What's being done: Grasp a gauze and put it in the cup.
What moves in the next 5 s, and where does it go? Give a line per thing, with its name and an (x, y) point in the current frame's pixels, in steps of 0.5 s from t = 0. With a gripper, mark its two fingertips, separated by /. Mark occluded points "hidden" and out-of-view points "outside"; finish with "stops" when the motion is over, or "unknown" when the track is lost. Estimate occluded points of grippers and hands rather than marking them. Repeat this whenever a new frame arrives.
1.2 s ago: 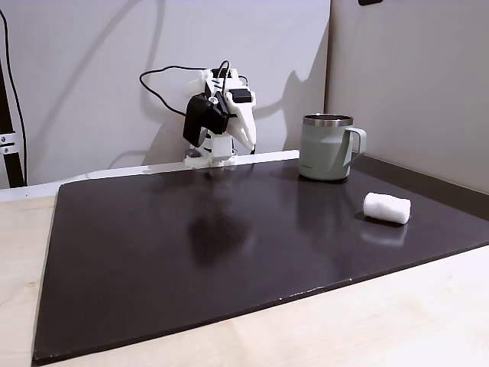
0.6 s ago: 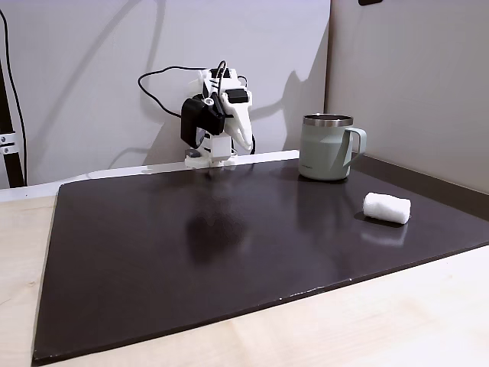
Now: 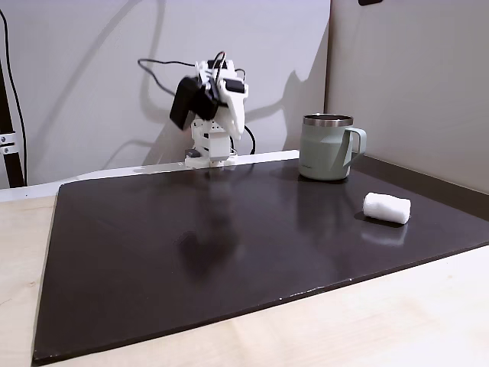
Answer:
white gauze roll: (387, 208) (387, 208) (387, 208) (387, 208) (387, 208) (387, 208) (387, 208) (384, 188) (377, 106) (348, 43) (329, 49)
white robot gripper: (238, 140)/(241, 135) (243, 128)/(263, 118) (267, 122)/(303, 115) (306, 134)/(345, 130) (348, 164)/(376, 159) (381, 198)/(399, 191) (377, 220)/(393, 206) (377, 200)/(387, 186) (368, 120)/(377, 106) (339, 59)/(348, 45) (321, 63)/(331, 51)

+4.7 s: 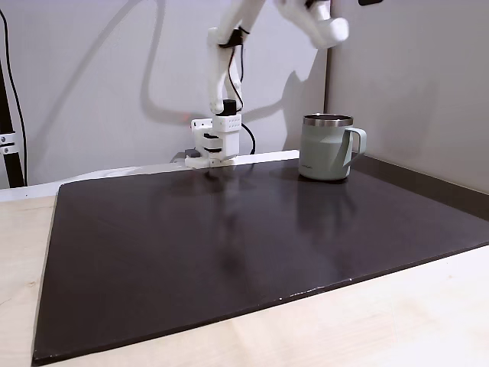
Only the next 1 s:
white gauze roll: (331, 32) (328, 60) (326, 89)
white robot gripper: (322, 47)/(332, 34) (320, 73)/(330, 62) (317, 98)/(329, 90)

